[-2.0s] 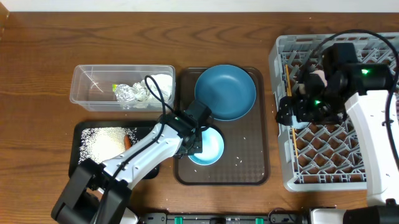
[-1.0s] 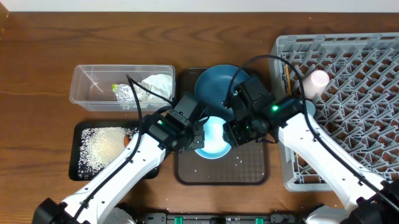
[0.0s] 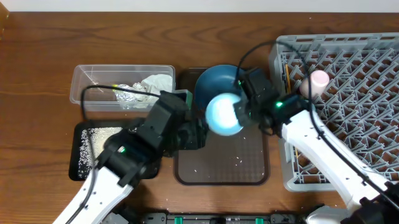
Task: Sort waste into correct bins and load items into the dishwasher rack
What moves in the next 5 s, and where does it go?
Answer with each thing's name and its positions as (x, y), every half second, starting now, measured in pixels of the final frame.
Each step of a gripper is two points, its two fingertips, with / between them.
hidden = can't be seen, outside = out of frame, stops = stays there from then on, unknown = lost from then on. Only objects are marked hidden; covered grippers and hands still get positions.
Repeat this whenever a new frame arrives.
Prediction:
small light blue bowl: (225, 114) (329, 32) (352, 44) (353, 51) (349, 58) (337, 66) (333, 68) stops
robot's left gripper: (189, 127)/(208, 127) (184, 131)/(202, 132) (186, 132)/(204, 133) (186, 131)/(204, 133) (187, 131)/(205, 132) (187, 130)/(205, 132) (187, 130)/(205, 132) (173, 130)/(192, 129) (135, 123)/(153, 116) (130, 126)/(148, 119) (130, 128)/(148, 121)
robot's right gripper: (247, 105)/(247, 105) (353, 42)/(353, 42) (369, 46)/(369, 46) (363, 54)/(363, 54) (357, 59)/(357, 59) (341, 62)/(358, 57) (315, 63)/(334, 53) (262, 76)/(281, 68) (204, 99)/(220, 91) (196, 116)/(208, 109) (204, 111)/(204, 111)

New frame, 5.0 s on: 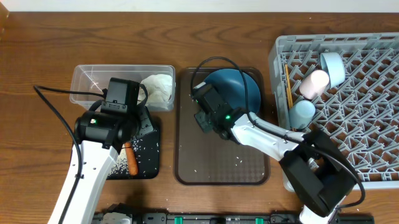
large dark blue bowl: (231, 95) (223, 85) (294, 73) (348, 90) (365, 97) (374, 110) (376, 125) (374, 130) stops
robot's right gripper: (204, 111)/(204, 111) (198, 97)/(198, 97) (291, 76)/(291, 76) (351, 85)/(351, 85) (374, 90)/(374, 90) outside outside outside (337, 56)/(335, 59) (266, 63)/(280, 70) (271, 63)/(304, 58)

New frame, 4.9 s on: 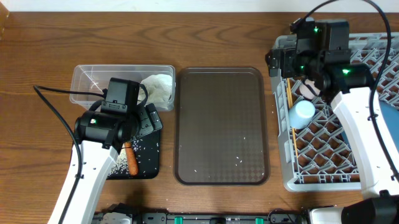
robot's left gripper: (124, 130)/(154, 118) (124, 130)/(154, 118) (124, 130)/(154, 118) (124, 130)/(154, 118) (124, 130)/(154, 118) (124, 130)/(154, 118) (124, 130)/(154, 118) (124, 130)/(154, 118) (115, 129)/(147, 117) (104, 161)/(134, 153) (120, 126)/(146, 123)
robot's right gripper: (268, 58)/(300, 54) (286, 75)/(325, 67) (297, 91)/(340, 79) (319, 133)/(372, 119) (297, 125)/(339, 118) (282, 131)/(317, 124) stops

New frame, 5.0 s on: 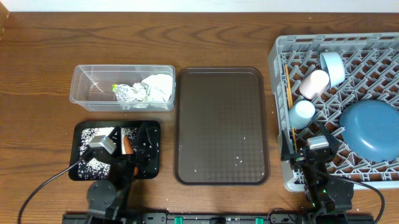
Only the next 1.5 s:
robot's left gripper: (120, 126)/(146, 123) (126, 129)/(153, 127) stops

